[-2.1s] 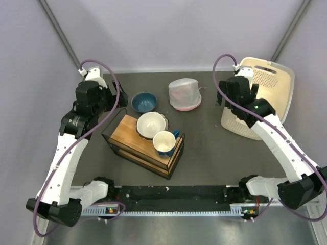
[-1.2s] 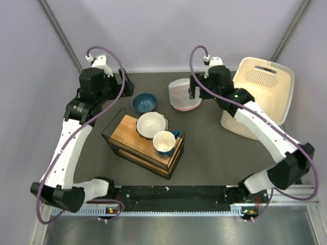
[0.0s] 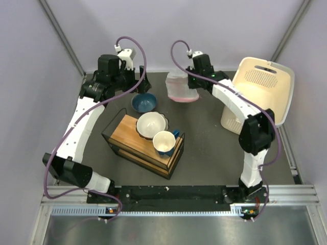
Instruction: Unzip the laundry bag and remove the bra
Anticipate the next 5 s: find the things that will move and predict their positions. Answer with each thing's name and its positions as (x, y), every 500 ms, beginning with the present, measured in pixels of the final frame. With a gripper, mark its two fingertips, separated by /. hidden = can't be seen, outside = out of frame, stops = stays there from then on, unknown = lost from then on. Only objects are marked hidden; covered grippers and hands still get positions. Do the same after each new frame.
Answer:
white mesh laundry bag with pink zipper: (182, 87) (172, 71) (170, 75) (168, 76) (169, 78) (170, 80) (170, 81) (169, 82) (163, 76) (154, 72) (160, 72)
robot's left gripper: (134, 84)/(151, 86) (143, 79)/(158, 86) (151, 84)/(166, 99) (147, 76)/(158, 95) (156, 75)/(163, 95) (160, 76)/(167, 93) (155, 75)/(164, 93) (158, 71)/(166, 90) (164, 83)/(164, 83) (153, 56)/(153, 56) (159, 59)/(159, 59)
robot's right gripper: (189, 84)/(189, 84) (183, 70)/(183, 70) (178, 75)/(178, 75) (177, 76)/(177, 76) (177, 78)/(177, 78) (177, 78)/(177, 78) (176, 79)/(176, 79) (174, 80)/(174, 80) (172, 77)/(178, 82) (184, 85)/(194, 82) (177, 91)/(185, 89)

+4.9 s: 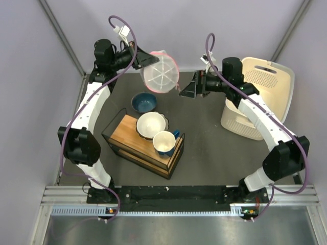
white mesh laundry bag with pink zipper: (160, 72) (160, 73) (161, 73) (187, 86) (179, 75) (181, 71) (182, 70) (183, 72) (182, 74) (177, 80) (171, 82)
robot's left gripper: (158, 58)/(158, 58) (160, 59)/(160, 59) (155, 57)/(158, 55) (138, 66)/(152, 61) (155, 84)/(161, 72) (161, 80)/(165, 66) (167, 81)/(170, 66) (169, 74)/(170, 58) (170, 83)/(171, 66) (170, 70)/(170, 70) (168, 70)/(168, 70)
robot's right gripper: (179, 94)/(187, 91) (173, 80)/(179, 79) (174, 74)/(174, 74) (182, 73)/(182, 73) (185, 62)/(185, 62) (185, 59)/(185, 59) (185, 59)/(185, 59) (185, 60)/(185, 60) (184, 62)/(184, 62) (186, 70)/(186, 70) (191, 77)/(198, 82)

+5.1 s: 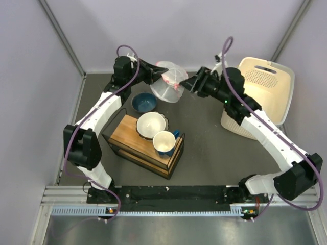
robot's right gripper: (181, 82)/(188, 85) (175, 90)/(179, 91) (172, 88)/(175, 89) (171, 90)/(173, 90) (172, 89)/(177, 90) (171, 88)/(176, 88) (170, 90)/(172, 91) (170, 89)/(174, 90) (172, 86)/(177, 86) (166, 90)/(171, 91) (165, 92)/(171, 92)

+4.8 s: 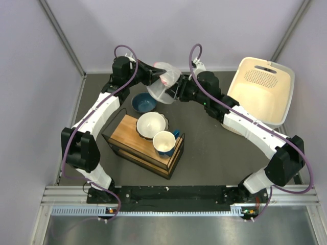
white mesh laundry bag with pink zipper: (165, 83) (165, 83) (165, 83) (165, 83) (169, 86) (186, 108) (187, 111) (188, 111) (187, 111) (175, 105) (175, 107)
robot's left gripper: (165, 71)/(165, 71) (165, 71)/(165, 71) (165, 71)/(165, 71) (165, 71)/(165, 71) (170, 69)/(170, 69) (173, 86)/(178, 76) (168, 81)/(178, 74) (173, 97)/(184, 90) (183, 96)/(185, 96) (177, 90)/(177, 90) (171, 81)/(175, 78)
robot's right gripper: (166, 91)/(171, 91) (165, 92)/(171, 93) (165, 90)/(170, 91) (172, 91)/(172, 91) (182, 94)/(182, 94) (181, 100)/(181, 100) (180, 102)/(180, 102) (180, 102)/(180, 102) (179, 103)/(179, 103) (182, 104)/(182, 104) (183, 110)/(183, 110)

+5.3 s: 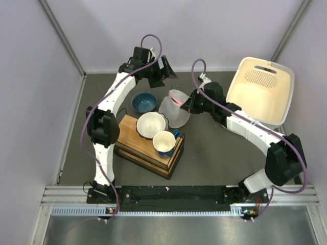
white mesh laundry bag with pink zipper: (175, 108) (175, 110) (176, 109) (174, 104) (174, 105) (175, 110) (175, 110) (175, 109) (180, 107) (187, 103) (185, 103)
red and black bra: hidden hidden hidden hidden hidden (173, 111) (174, 111) (174, 111) (179, 108) (186, 101) (184, 102)
robot's left gripper: (165, 85)/(177, 77) (166, 99)/(179, 91) (173, 102)/(177, 99) (173, 94)/(173, 94) (173, 88)/(183, 83) (170, 95)/(183, 91) (168, 109)/(180, 105) (160, 105)/(172, 98) (174, 109)/(183, 100) (179, 89)/(188, 81) (175, 98)/(185, 90)
robot's right gripper: (181, 107)/(181, 107) (180, 107)/(180, 107) (180, 107)/(180, 107) (188, 114)/(188, 114) (185, 116)/(185, 116) (182, 113)/(182, 113) (182, 113)/(182, 113) (184, 110)/(184, 110) (187, 108)/(187, 108) (187, 106)/(187, 106) (182, 105)/(182, 105)

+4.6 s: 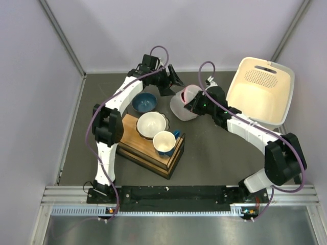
white mesh laundry bag with pink zipper: (186, 103) (185, 103) (184, 102) (183, 103) (182, 104) (180, 104) (180, 104) (179, 104) (177, 103) (175, 99) (174, 97)
red and black bra: (185, 101) (184, 102) (182, 104) (180, 105) (178, 106) (177, 106) (177, 106) (176, 106) (175, 105) (172, 102) (171, 97)
robot's left gripper: (176, 94)/(185, 86) (175, 98)/(185, 91) (177, 95)/(177, 95) (177, 88)/(177, 88) (164, 90)/(176, 82) (167, 103)/(180, 96) (176, 102)/(176, 102) (176, 97)/(176, 97) (171, 89)/(171, 89) (172, 81)/(172, 81) (175, 77)/(175, 77)
robot's right gripper: (185, 106)/(185, 106) (182, 105)/(182, 105) (185, 109)/(185, 109) (193, 115)/(193, 115) (188, 115)/(188, 115) (186, 109)/(186, 109) (186, 109)/(186, 109) (196, 117)/(196, 117) (202, 116)/(202, 116) (184, 105)/(197, 104) (175, 88)/(189, 85)

